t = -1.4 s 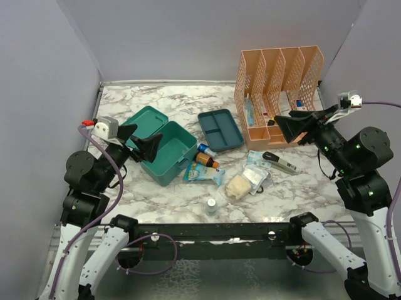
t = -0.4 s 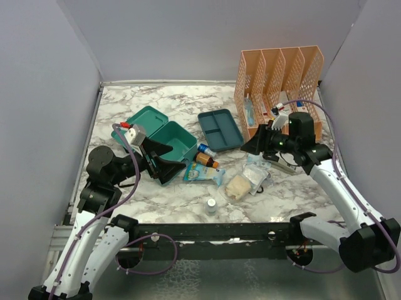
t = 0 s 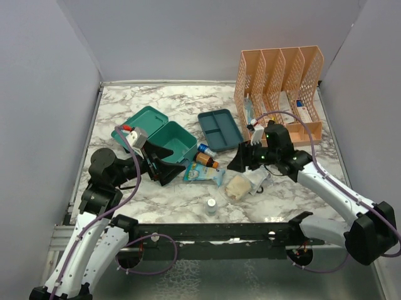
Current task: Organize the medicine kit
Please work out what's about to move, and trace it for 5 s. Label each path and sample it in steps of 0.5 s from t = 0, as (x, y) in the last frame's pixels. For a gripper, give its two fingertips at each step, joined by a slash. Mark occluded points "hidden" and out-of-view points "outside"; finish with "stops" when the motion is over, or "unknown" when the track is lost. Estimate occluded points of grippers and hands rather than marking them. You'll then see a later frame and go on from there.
small white bottle: (211, 206) hidden hidden hidden (208, 198) (205, 184) (199, 175) (194, 176) (190, 179) hidden (175, 145)
robot's left gripper: (175, 151)/(186, 166) (169, 142)/(184, 154) (167, 139)/(183, 149) (168, 136)/(184, 146) (167, 137)/(184, 147) (175, 149)/(188, 161) (187, 156)/(194, 170) (192, 162)/(196, 174) (196, 168)/(198, 177) (194, 163)/(198, 169) (171, 141)/(179, 137)
robot's right gripper: (228, 166)/(237, 163) (213, 199)/(222, 188) (212, 205)/(220, 195) (209, 203)/(214, 195) (207, 197)/(211, 193) (198, 179)/(202, 174) (199, 158)/(202, 154) (193, 167)/(194, 162) (191, 169)/(192, 164) (190, 161)/(196, 150) (210, 144)/(222, 139)

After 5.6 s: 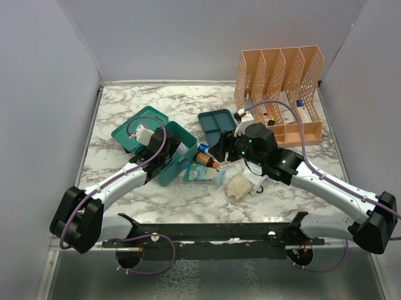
robot's left gripper: (172, 144)/(177, 137) (176, 145)/(181, 138) (178, 149)/(187, 139) (176, 145)/(185, 138) (160, 127)/(178, 121) (160, 123)/(183, 131) (176, 126)/(195, 138) (177, 126)/(196, 138) (177, 126)/(196, 138) (182, 129)/(199, 143) (191, 133)/(203, 155)
robot's right gripper: (210, 149)/(221, 146) (212, 148)/(224, 146) (211, 150)/(222, 150) (210, 146)/(221, 146) (213, 140)/(226, 140) (214, 153)/(222, 149) (214, 168)/(220, 163) (211, 169)/(217, 163) (212, 166)/(215, 163) (218, 168)/(221, 165) (220, 164)/(224, 160)

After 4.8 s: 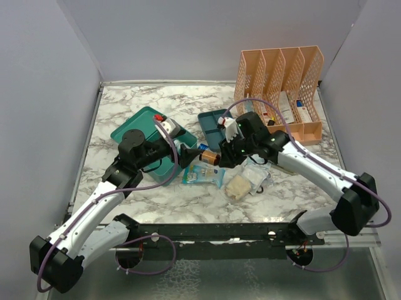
brown bottle with orange cap: (211, 158) (210, 159) hidden hidden hidden (201, 159) (178, 132) hidden hidden hidden hidden
robot's left gripper: (187, 131)/(202, 150) (197, 127)/(205, 154) (209, 150)/(209, 169) (210, 155)/(209, 172) (206, 158)/(205, 168) (199, 156)/(201, 167) (176, 136)/(186, 141) (154, 139)/(163, 135) (160, 150)/(167, 144) (164, 156)/(171, 151) (162, 158)/(172, 150)
robot's right gripper: (220, 165)/(224, 161) (218, 166)/(222, 163) (214, 164)/(217, 161) (213, 165)/(216, 162) (213, 166)/(216, 163) (213, 159)/(220, 152) (222, 142)/(232, 137) (217, 144)/(226, 140) (213, 148)/(223, 145) stops

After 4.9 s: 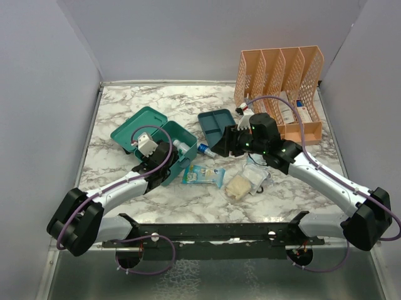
small white bottle: (181, 147) (182, 147) (183, 146) (183, 146) (183, 146) (184, 146) (187, 143) (187, 137) stops
brown bottle with orange cap: hidden hidden (174, 153) (175, 154) (175, 152) (175, 152) (180, 149) (184, 146) stops
robot's left gripper: (163, 158)/(172, 151) (160, 152)/(173, 144) (158, 147)/(175, 139) (162, 149)/(177, 144) (160, 153)/(170, 149) (168, 150)/(171, 150) (176, 157)/(177, 157) (182, 147)/(184, 147) (178, 142)/(180, 142) (171, 135)/(182, 132) (178, 140)/(185, 138)
robot's right gripper: (212, 149)/(221, 147) (212, 150)/(221, 148) (218, 150)/(227, 150) (226, 157)/(236, 156) (228, 150)/(237, 149) (223, 142)/(231, 141) stops

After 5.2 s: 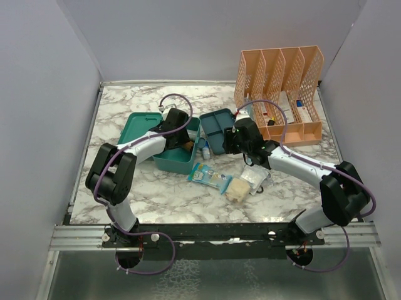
white roll with blue label: (206, 150) (206, 150) (206, 150) (206, 150) (206, 149) (212, 154) (224, 145) (224, 125) (214, 119) (207, 124) (207, 127)
robot's left gripper: (179, 141)/(187, 139) (173, 134)/(184, 130) (171, 124)/(184, 120) (170, 123)/(184, 119) (167, 122)/(181, 117) (165, 132)/(180, 128) (173, 130)/(189, 130) (181, 123)/(194, 126) (193, 124)/(204, 125) (200, 124)/(207, 123) (204, 123)/(206, 123)
robot's right gripper: (224, 145)/(232, 143) (209, 149)/(216, 147) (207, 162)/(213, 161) (205, 160)/(212, 159) (207, 156)/(208, 155) (215, 166)/(216, 165) (228, 160)/(228, 160) (225, 141)/(225, 140) (214, 136)/(214, 135) (208, 139)/(209, 139) (206, 142)/(206, 142)

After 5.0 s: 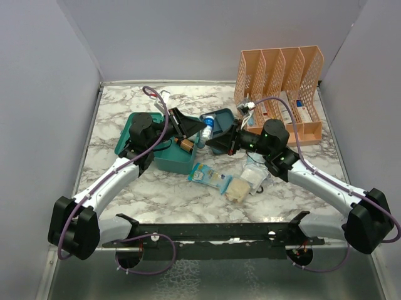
white roll with blue label: (207, 127) (207, 127) (188, 148) (174, 156) (174, 156) (174, 156) hidden (173, 156) (174, 155) (174, 156) hidden
robot's left gripper: (204, 123)/(206, 123) (205, 124)/(205, 124) (191, 120)/(191, 120) (176, 130)/(182, 131) (169, 150)/(185, 150) (169, 159)/(184, 160) (174, 162)/(179, 162) (176, 148)/(176, 148) (170, 146)/(182, 146) (173, 159)/(188, 159) (177, 159)/(178, 159)
robot's right gripper: (206, 142)/(206, 142) (205, 144)/(206, 142) (209, 138)/(215, 134) (209, 138)/(216, 135) (211, 144)/(218, 143) (218, 152)/(226, 152) (222, 157)/(231, 157) (227, 157)/(236, 157) stops

